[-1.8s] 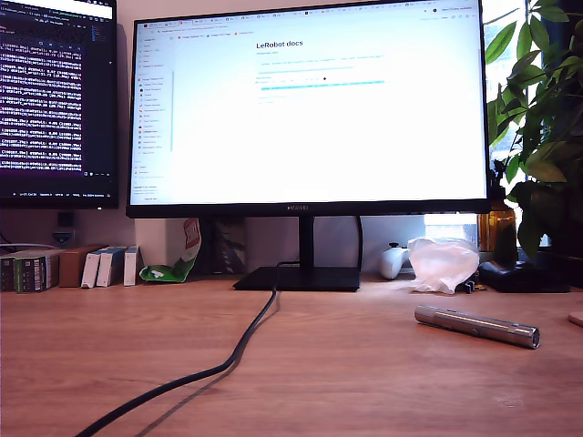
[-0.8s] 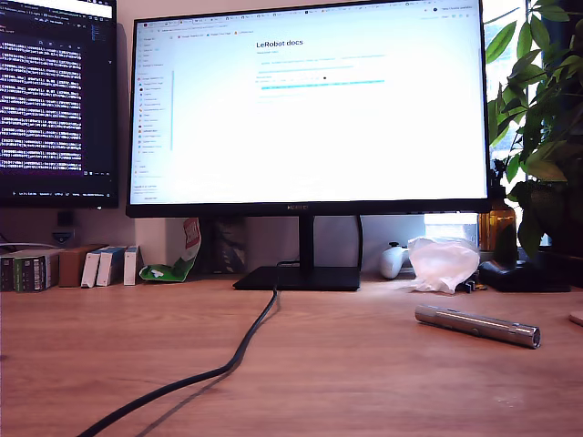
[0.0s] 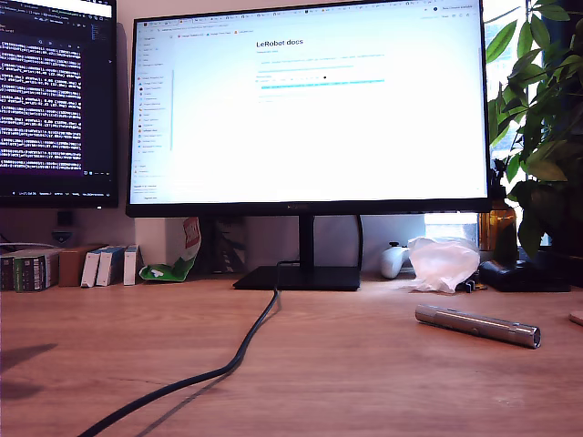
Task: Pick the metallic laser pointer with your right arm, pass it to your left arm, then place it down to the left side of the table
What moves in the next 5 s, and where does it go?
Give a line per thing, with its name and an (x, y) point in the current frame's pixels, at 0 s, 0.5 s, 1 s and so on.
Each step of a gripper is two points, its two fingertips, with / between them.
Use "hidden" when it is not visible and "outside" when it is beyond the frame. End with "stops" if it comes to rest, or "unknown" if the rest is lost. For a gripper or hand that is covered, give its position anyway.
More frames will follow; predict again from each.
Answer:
metallic laser pointer: (478, 327) (478, 327) (478, 327) (478, 327) (478, 327) (478, 327) (478, 327) (473, 316) (465, 299) (416, 213) (370, 132)
left gripper: outside outside outside (30, 243)/(11, 246) (44, 241)/(24, 243) (46, 240)/(25, 242) (46, 240)/(25, 242) (58, 232)/(39, 235) (78, 218)/(63, 224) (138, 118)/(127, 135) (163, 74)/(157, 117)
right gripper: outside outside (506, 265)/(539, 265) (485, 281)/(509, 281) (494, 321)/(519, 311) (497, 326)/(521, 315) (496, 330)/(520, 320) (495, 335)/(514, 324) (486, 315)/(499, 306) (431, 231)/(441, 223) (381, 145)/(390, 140)

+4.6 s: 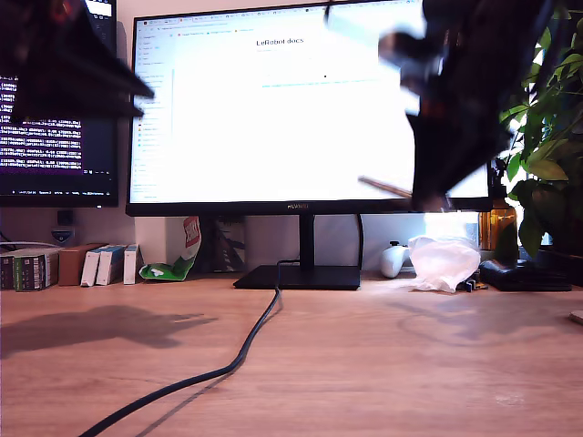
metallic laser pointer: (404, 192) (362, 117) (307, 78) (254, 37) (228, 25) (230, 35) (229, 38) (178, 100) (115, 177) (46, 254) (27, 309)
left gripper: (152, 94)/(142, 114) (166, 69)/(161, 117) (202, 28)/(200, 80) (237, 0)/(235, 52) (233, 0)/(233, 42) (235, 5)/(233, 29) (243, 5)/(241, 26) (200, 76)/(197, 93) (144, 165)/(139, 177) (67, 257)/(61, 268) (42, 318)/(30, 331)
right gripper: (418, 210)/(427, 203) (372, 129)/(381, 125) (310, 92)/(320, 88) (254, 49)/(266, 50) (222, 28)/(238, 38) (223, 39)/(240, 48) (206, 20)/(238, 55) (232, 34)/(265, 71) (269, 57)/(298, 88) (280, 63)/(307, 95) (267, 57)/(295, 91)

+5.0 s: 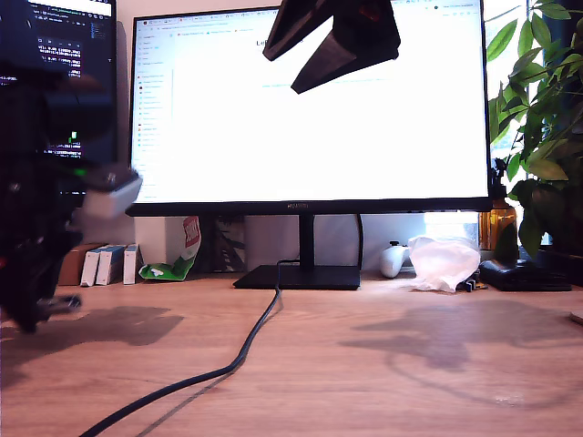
metallic laser pointer: (27, 309) (23, 318) (22, 324) stops
left gripper: (42, 318)/(30, 331) (34, 322)/(20, 335) (33, 309)/(4, 334) (30, 288)/(12, 298) (114, 166)/(106, 174) (119, 95)/(113, 100) (117, 56)/(112, 60) outside outside outside outside
right gripper: (267, 57)/(295, 91) (263, 56)/(291, 89) (262, 55)/(290, 88) (270, 63)/(287, 83) (289, 62)/(294, 67) outside outside outside outside outside outside

